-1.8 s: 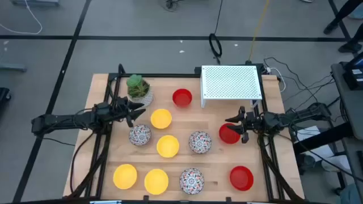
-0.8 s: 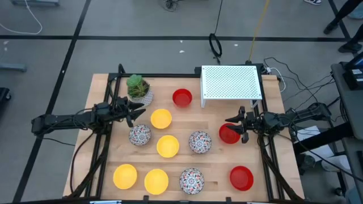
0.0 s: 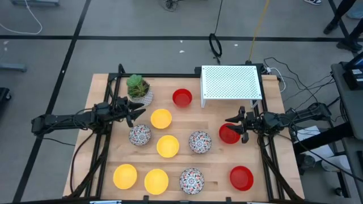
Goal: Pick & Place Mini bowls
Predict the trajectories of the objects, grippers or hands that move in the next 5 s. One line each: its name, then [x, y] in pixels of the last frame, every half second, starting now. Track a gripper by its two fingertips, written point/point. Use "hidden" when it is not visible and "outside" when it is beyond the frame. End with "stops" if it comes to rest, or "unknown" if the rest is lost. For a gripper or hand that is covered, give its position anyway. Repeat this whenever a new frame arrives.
robot's right gripper: [226, 126]/[225, 122] [226, 126]/[225, 122] [226, 126]/[225, 122] [226, 126]/[225, 122] [226, 126]/[225, 122] [226, 125]/[226, 121] [226, 122]/[226, 118] [224, 119]/[224, 115] [216, 121]/[217, 116] [214, 127]/[215, 123] [217, 147]/[218, 143]

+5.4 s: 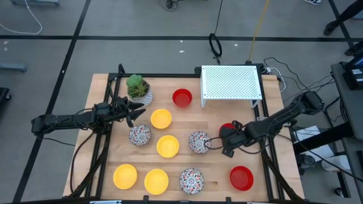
red mini bowl: [230, 133] [230, 132] [228, 131] [220, 124] [232, 99] [240, 84] hidden hidden hidden [247, 73] [247, 73]
robot's right gripper: [223, 142]/[225, 138] [224, 144]/[225, 139] [226, 141]/[226, 141] [218, 135]/[218, 135] [221, 106]/[221, 106] [237, 88]/[237, 88] [242, 80]/[242, 80] [238, 78]/[238, 78] [237, 78]/[240, 76] [232, 84]/[235, 81] [210, 123]/[210, 117]

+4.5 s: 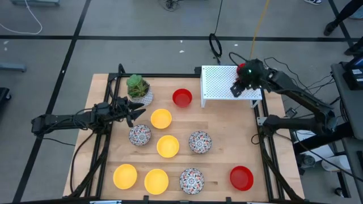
patterned mini bowl: [200, 142] [200, 142] [200, 142] [200, 142] [199, 142] [200, 137] [207, 114] [225, 93] [231, 88] stops
robot's right gripper: [232, 84]/[235, 81] [210, 123]/[210, 117] [207, 150]/[205, 145] [206, 155]/[204, 150] [204, 150]/[203, 149] [203, 151]/[203, 151] [207, 121]/[207, 121] [221, 102]/[221, 102] [227, 96]/[227, 96] stops

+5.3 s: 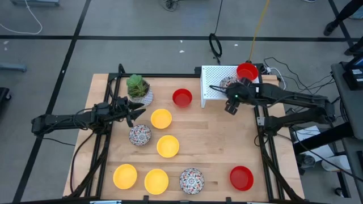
yellow mini bowl: [161, 118] [161, 118] [161, 118] [161, 118] [161, 118] [161, 118] [162, 120] [172, 123] [188, 124] [194, 123] [194, 123]
robot's left gripper: [145, 105]/[146, 110] [145, 105]/[146, 110] [145, 105]/[146, 110] [148, 109]/[148, 115] [161, 121]/[162, 127] [161, 125]/[161, 132] [161, 128]/[161, 132] [172, 131]/[172, 132] [189, 133]/[189, 133] [192, 133]/[192, 134] [193, 129]/[193, 133]
robot's right gripper: [227, 97]/[230, 91] [223, 94]/[227, 88] [215, 102]/[217, 95] [215, 108]/[216, 101] [216, 109]/[216, 102] [217, 111]/[218, 104] [217, 111]/[218, 104] [218, 111]/[218, 104] [216, 112]/[217, 105] [215, 115]/[216, 108] [215, 115]/[216, 109]

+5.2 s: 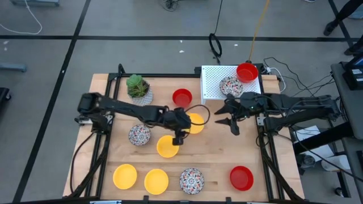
yellow mini bowl: [194, 123] [194, 123] [194, 123] [195, 122] [200, 108] [206, 83] [211, 70] stops
robot's left gripper: [189, 126]/[189, 133] [169, 117]/[169, 124] [163, 114]/[164, 120] [163, 114]/[164, 120] [163, 114]/[164, 120] [163, 114]/[164, 120] [163, 114]/[163, 120] [163, 114]/[163, 120] [161, 114]/[162, 120] [159, 126]/[159, 132] [162, 143]/[160, 148]
robot's right gripper: [215, 122]/[214, 115] [205, 134]/[203, 127] [200, 133]/[198, 127] [199, 131]/[199, 130] [196, 123]/[196, 123] [203, 85]/[203, 85] [204, 79]/[204, 79] [206, 78]/[206, 78] [206, 79]/[207, 77] [205, 78]/[208, 73] [205, 94]/[207, 88]

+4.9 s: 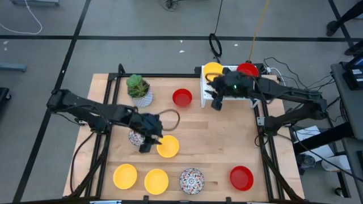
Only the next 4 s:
yellow mini bowl: [168, 146] [168, 146] [170, 138] [182, 129] [187, 125] stops
robot's left gripper: [163, 139]/[161, 145] [161, 149]/[158, 154] [165, 145]/[165, 146] [183, 135]/[183, 136] [188, 135]/[188, 136] [189, 131]/[189, 136] [181, 125]/[180, 133] [172, 116]/[173, 125] [171, 115]/[172, 124]
robot's right gripper: [205, 90]/[207, 85] [205, 105]/[207, 99] [206, 110]/[208, 104] [205, 111]/[206, 105] [204, 111]/[206, 106] [205, 112]/[207, 107] [202, 125]/[203, 120] [197, 133]/[196, 128] [191, 132]/[191, 127]

